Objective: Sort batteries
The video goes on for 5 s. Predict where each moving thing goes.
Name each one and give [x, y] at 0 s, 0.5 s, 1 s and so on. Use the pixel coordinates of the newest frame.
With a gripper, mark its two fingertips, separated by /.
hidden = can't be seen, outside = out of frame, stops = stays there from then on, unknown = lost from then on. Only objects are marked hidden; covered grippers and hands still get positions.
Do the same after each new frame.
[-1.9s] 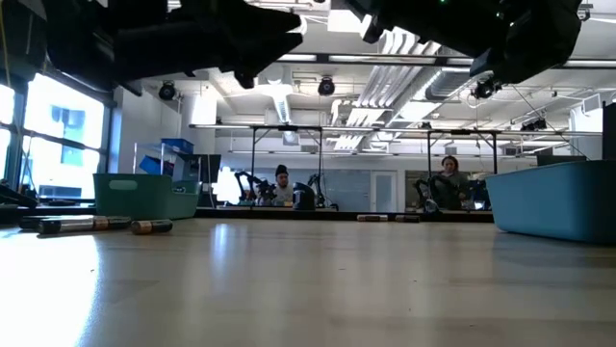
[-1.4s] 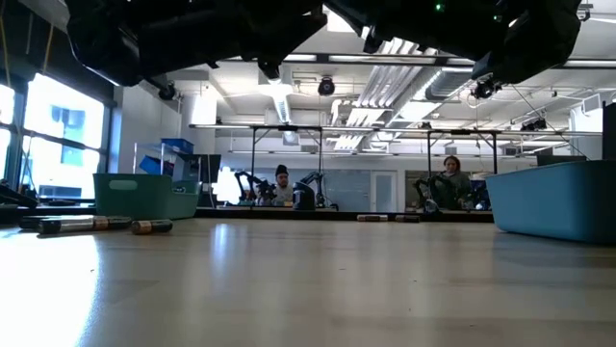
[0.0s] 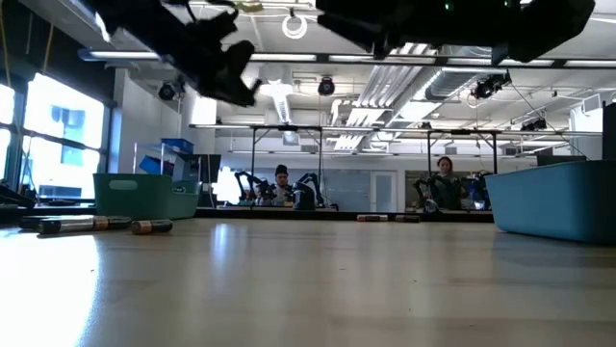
robot's left gripper: [251, 103]/[253, 103] [178, 142]/[181, 143] [152, 191]/[154, 192] [141, 205]/[144, 207] [144, 182]/[152, 186] [202, 117]/[211, 116] [178, 127]/[182, 112] [129, 206]/[150, 195] [126, 232]/[139, 235] [145, 235]/[158, 238] [162, 229]/[174, 233]
robot's right gripper: [314, 4]/[315, 19] [309, 17]/[307, 34] [310, 23]/[307, 39] [310, 25]/[307, 41] [310, 27]/[307, 42] [309, 28]/[307, 43] [309, 28]/[307, 43] [310, 35]/[307, 49] [310, 40]/[307, 53] [310, 44]/[308, 56] [311, 46]/[308, 59]

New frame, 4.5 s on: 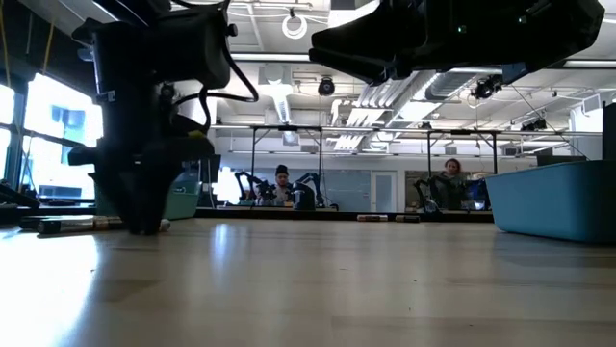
black and copper battery: [152, 226] hidden hidden [143, 223] [142, 223] [141, 223] [141, 223] [144, 223] [137, 222] [131, 222] [125, 222]
robot's left gripper: [145, 235]/[158, 238] [162, 229]/[174, 233] [163, 224]/[177, 229] [148, 200]/[156, 210] [156, 206]/[136, 215] [165, 210]/[149, 215] [164, 208]/[143, 213] [177, 219]/[150, 226] [192, 200]/[175, 210] [138, 225]/[142, 231] [151, 226]/[152, 226]

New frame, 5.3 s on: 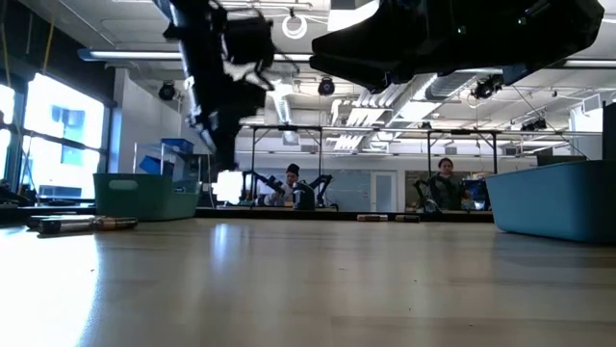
robot's left gripper: [227, 169]/[228, 169] [170, 174]/[172, 175] [158, 200]/[159, 201] [155, 211]/[158, 213] [176, 153]/[186, 156] [177, 103]/[187, 103] [60, 152]/[62, 156] [46, 195]/[46, 195] [47, 210]/[47, 210] [52, 211]/[52, 211] [78, 206]/[78, 206]

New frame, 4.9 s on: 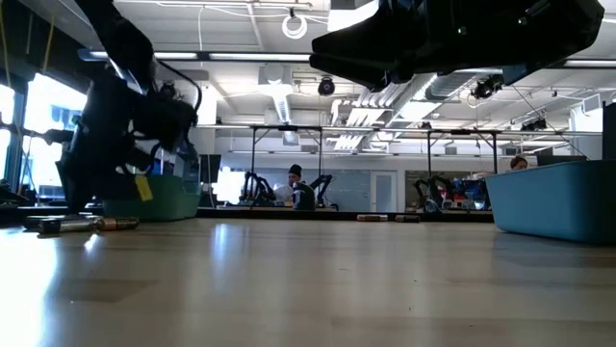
robot's left gripper: [72, 210]/[72, 210] [79, 200]/[82, 205] [84, 207]/[92, 217] [83, 211]/[92, 220] [80, 206]/[94, 219] [94, 198]/[111, 208] [88, 203]/[104, 210] [80, 195]/[95, 206] [80, 204]/[84, 207] [101, 204]/[101, 204] [106, 209]/[106, 209]

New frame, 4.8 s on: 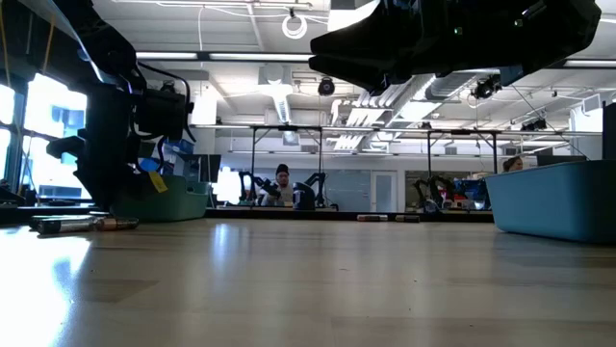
black and copper battery: [121, 223] [121, 223] [121, 223] [121, 223] [121, 223] [127, 223] [142, 223] [142, 223] [139, 222] [149, 210] [174, 177]
black and copper battery: [115, 224] [115, 224] [115, 224] [115, 224] [115, 224] [118, 224] [124, 224] stops
robot's left gripper: [105, 207]/[106, 207] [105, 213]/[105, 213] [116, 200]/[116, 200] [80, 201]/[80, 201] [89, 215]/[89, 215] [115, 212]/[115, 212] [153, 199]/[163, 199] [139, 213]/[155, 212] [136, 223]/[150, 222] [150, 217]/[153, 217] [209, 135]/[211, 136]

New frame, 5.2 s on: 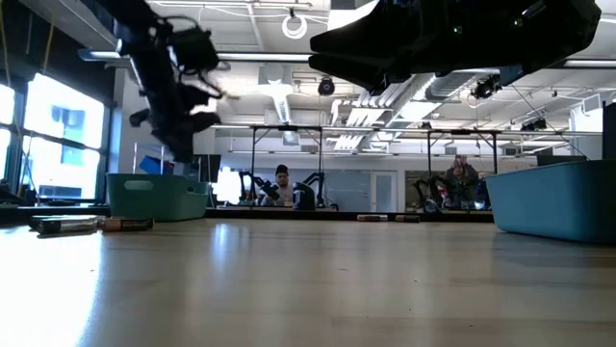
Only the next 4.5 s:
robot's left gripper: [187, 160]/[189, 161] [175, 195]/[177, 195] [176, 212]/[179, 212] [177, 196]/[186, 197] [204, 119]/[211, 118] [189, 104]/[193, 95] [158, 90]/[164, 86] [157, 88]/[165, 83] [159, 95]/[166, 91] [150, 89]/[157, 85]
robot's right gripper: [309, 47]/[307, 63] [309, 47]/[307, 63] [309, 47]/[307, 63] [309, 47]/[307, 63] [307, 51]/[307, 68] [214, 104]/[214, 109] [124, 174]/[122, 178] [123, 226]/[123, 227] [151, 240]/[151, 240] [216, 223]/[216, 223]

